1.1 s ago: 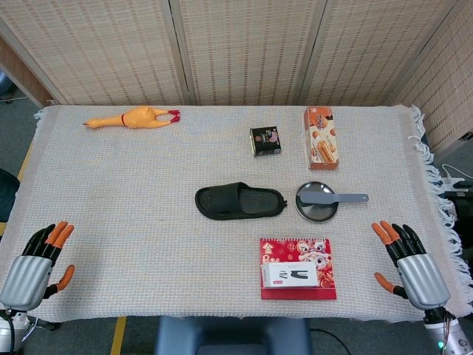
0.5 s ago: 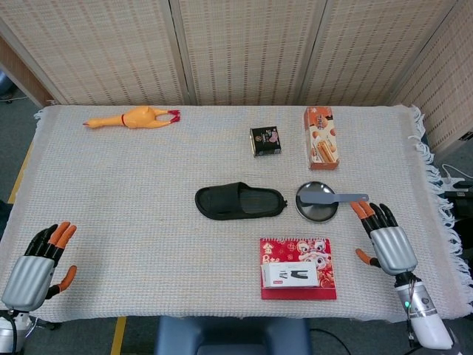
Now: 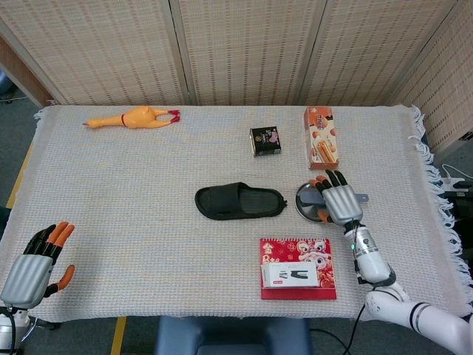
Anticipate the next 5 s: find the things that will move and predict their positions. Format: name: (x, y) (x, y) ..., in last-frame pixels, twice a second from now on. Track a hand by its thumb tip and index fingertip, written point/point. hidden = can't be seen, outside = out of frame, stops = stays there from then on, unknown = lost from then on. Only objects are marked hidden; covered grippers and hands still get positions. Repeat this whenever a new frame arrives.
grey shoe brush: (334, 197) (334, 197) (334, 198) (332, 198) (324, 193) (311, 183) (289, 186) (281, 192) (276, 194) stops
right robot hand: (319, 212)/(310, 181) (319, 208)/(313, 181) (317, 207)/(315, 183) (316, 206)/(314, 183) (308, 201)/(306, 180) (296, 194)/(290, 172) (271, 197)/(261, 180) (261, 204)/(254, 186) (256, 207)/(250, 189) (259, 206)/(253, 187) (256, 208)/(250, 190)

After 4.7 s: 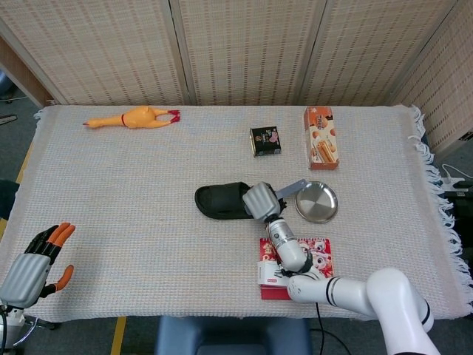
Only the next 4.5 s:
grey shoe brush: (276, 196) (279, 194) (275, 195) (277, 196) (303, 189) (337, 193) (346, 199) (341, 196) stops
left robot hand: (71, 266)/(75, 226) (71, 267)/(74, 227) (70, 267)/(73, 227) (70, 267)/(73, 227) (72, 268)/(76, 228) (76, 269)/(81, 229) (78, 269)/(84, 230) (78, 268)/(84, 230) (78, 270)/(85, 231) (72, 266)/(77, 226)
right robot hand: (255, 209)/(249, 191) (257, 207)/(251, 190) (252, 209)/(246, 192) (254, 208)/(249, 191) (279, 200)/(273, 182) (312, 204)/(306, 185) (321, 210)/(317, 191) (318, 209)/(308, 176) (324, 209)/(314, 179) (360, 229)/(356, 184)

